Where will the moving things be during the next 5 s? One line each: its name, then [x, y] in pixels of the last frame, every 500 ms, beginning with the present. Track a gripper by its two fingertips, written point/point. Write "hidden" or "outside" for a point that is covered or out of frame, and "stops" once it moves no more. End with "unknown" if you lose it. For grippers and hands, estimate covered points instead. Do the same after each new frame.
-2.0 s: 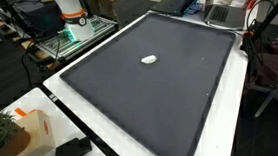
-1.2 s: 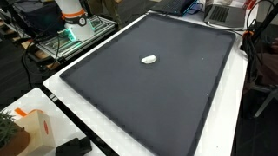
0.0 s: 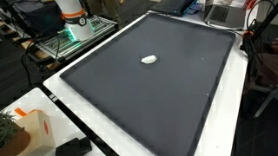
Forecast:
gripper: outside outside [130, 14]/[141, 5] [126, 37]/[137, 26] [127, 38]/[137, 28] [127, 40]/[137, 29] [121, 46]/[131, 32] [120, 47]/[129, 32] [124, 45]/[134, 31] [128, 42]/[135, 29] [130, 43]/[136, 30]

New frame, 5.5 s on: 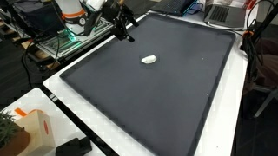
gripper: [134, 41]/[138, 27] [131, 45]/[134, 31] [130, 47]/[134, 34] [131, 46]/[136, 33] [133, 40]/[138, 30] [137, 44]/[141, 34] [137, 45]/[142, 34] [138, 45]/[144, 35] [140, 33]/[148, 24] [143, 21]/[151, 12] [148, 16]/[157, 10]

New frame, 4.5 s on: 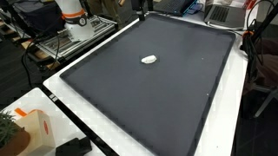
gripper: [143, 21]/[151, 12] [148, 16]/[157, 10] [158, 17]/[164, 11] [161, 35]/[167, 26] [163, 32]/[169, 24] [171, 33]/[175, 24] [167, 44]/[173, 35] [163, 50]/[172, 41] [156, 51]/[165, 40] [150, 54]/[162, 45] [158, 59]/[171, 48]

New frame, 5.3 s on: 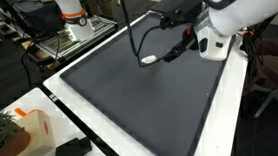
wooden dough roller: [119, 2] [119, 2] [119, 2] [120, 2] [120, 2] [122, 3] [124, 4] [124, 5] [124, 5] [125, 5] [126, 5]
gripper: [164, 60]/[177, 49] [169, 64]/[180, 54] [167, 68]/[176, 59] [165, 70]/[173, 61] [160, 67]/[168, 58] [151, 61]/[164, 53] [134, 38]/[157, 32] [144, 35]/[167, 28] [152, 36]/[172, 22] [151, 38]/[168, 22] [136, 28]/[159, 11]

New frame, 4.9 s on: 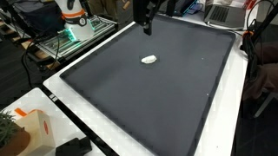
wooden dough roller: [126, 5] hidden hidden hidden hidden hidden hidden [132, 13] [133, 12] [135, 8] [136, 5]
gripper: [147, 34]/[167, 17] [119, 3]/outside outside outside outside outside outside outside outside outside outside

